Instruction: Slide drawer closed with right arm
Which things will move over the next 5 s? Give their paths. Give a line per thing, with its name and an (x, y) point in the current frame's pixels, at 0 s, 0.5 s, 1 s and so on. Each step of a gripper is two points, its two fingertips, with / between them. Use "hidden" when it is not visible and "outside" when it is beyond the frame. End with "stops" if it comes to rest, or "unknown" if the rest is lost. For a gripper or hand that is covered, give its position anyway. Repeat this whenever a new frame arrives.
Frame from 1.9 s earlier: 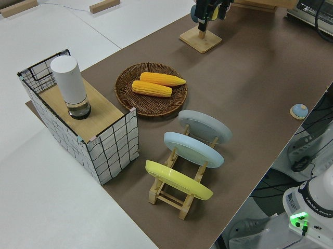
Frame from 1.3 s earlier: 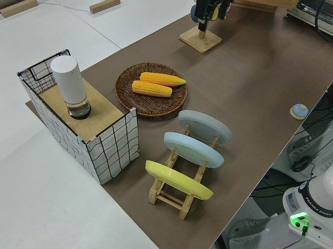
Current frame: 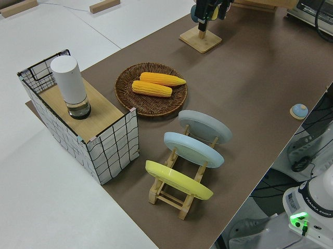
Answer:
right gripper: outside outside outside outside outside outside (277, 2)/(280, 2) (274, 3)/(276, 4) (267, 6)/(270, 7) (262, 9)/(264, 9) outside

